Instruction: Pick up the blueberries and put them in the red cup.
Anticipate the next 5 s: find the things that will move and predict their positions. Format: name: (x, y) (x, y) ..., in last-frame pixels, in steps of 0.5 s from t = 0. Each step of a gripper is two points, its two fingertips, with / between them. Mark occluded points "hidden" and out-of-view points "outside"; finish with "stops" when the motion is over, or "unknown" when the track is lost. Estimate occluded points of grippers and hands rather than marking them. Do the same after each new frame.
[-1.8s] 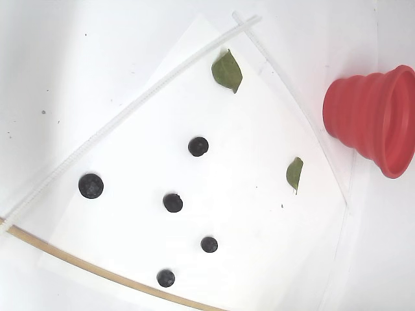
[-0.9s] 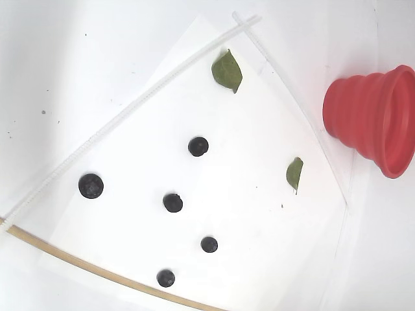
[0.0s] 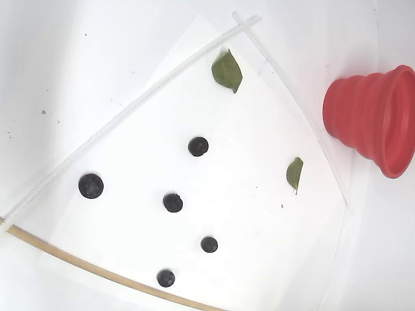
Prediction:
black gripper with pink fingertips: outside outside outside outside outside outside (275, 310)/(295, 310) (256, 305)/(278, 306) (238, 293)/(263, 295) (224, 279)/(250, 281) (214, 269)/(240, 271)

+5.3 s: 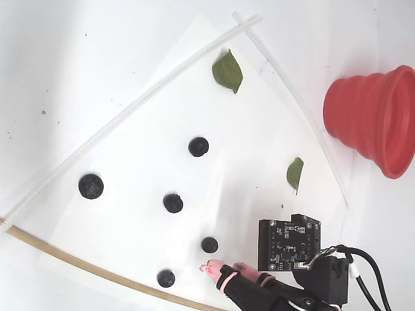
small blueberry: (209, 244) (209, 244) (209, 244) (209, 244) (209, 244) (209, 244) (213, 244) (233, 241) (269, 230) (309, 213) (352, 202)
black gripper with pink fingertips: (208, 264)/(234, 266) (196, 258)/(223, 260) (196, 246)/(223, 249) (196, 243)/(222, 247) (195, 244)/(220, 247) (194, 244)/(218, 248) (198, 244)/(222, 247) (218, 238)/(242, 242) (254, 226)/(276, 232) (295, 207)/(314, 215) (339, 193)/(355, 206)

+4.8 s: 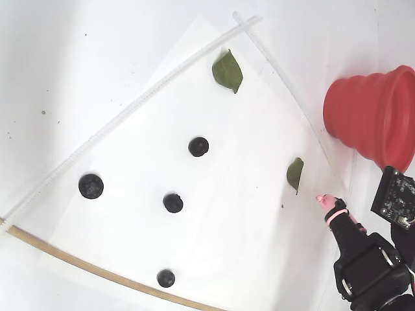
small blueberry: (338, 206) (382, 193) (409, 179) hidden (403, 167) hidden hidden hidden hidden hidden hidden
black gripper with pink fingertips: (324, 198)/(341, 210) (369, 185)/(384, 198) (397, 170)/(411, 184) (402, 157)/(414, 173) (392, 157)/(406, 173) (395, 154)/(410, 172) (363, 158)/(382, 174) (322, 163)/(344, 173) (284, 178)/(310, 183) (261, 184)/(289, 186) (237, 183)/(267, 184)

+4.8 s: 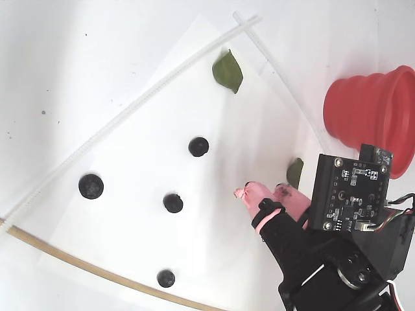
dark blueberry: (198, 146) (198, 146) (198, 146) (199, 146) (200, 146) (200, 146) (200, 146) (201, 147) (202, 147) (207, 152) (244, 155)
black gripper with pink fingertips: (249, 185)/(279, 187) (223, 180)/(254, 181) (196, 175)/(230, 176) (191, 157)/(223, 161) (187, 145)/(219, 152) (184, 142)/(216, 150) (182, 142)/(212, 150) (184, 140)/(211, 150) (185, 140)/(210, 150) (191, 145)/(216, 155) (229, 147)/(253, 157)

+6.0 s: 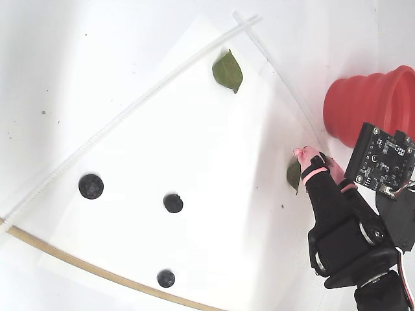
dark blueberry: (317, 161) (335, 164) (378, 160) (405, 157) (406, 153) (406, 149) (407, 146) hidden hidden hidden hidden
black gripper with pink fingertips: (305, 150)/(326, 160) (324, 152)/(343, 163) (368, 146)/(385, 160) (397, 144)/(410, 160) (397, 141)/(410, 156) (397, 137)/(410, 153) (404, 132)/(412, 150) (394, 132)/(408, 151) (366, 143)/(386, 158) (330, 167)/(353, 176) (288, 198)/(314, 199)

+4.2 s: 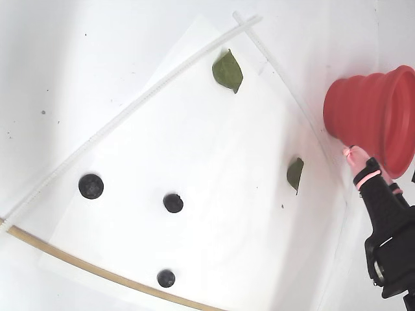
black gripper with pink fingertips: (353, 148)/(375, 162) (314, 179)/(338, 185) (268, 211)/(298, 210) (226, 235)/(262, 227) (210, 233)/(248, 225) (197, 228)/(236, 219) (178, 228)/(218, 219) (168, 222)/(208, 214) (166, 208)/(205, 203) (159, 205)/(197, 201) (156, 200)/(193, 197)

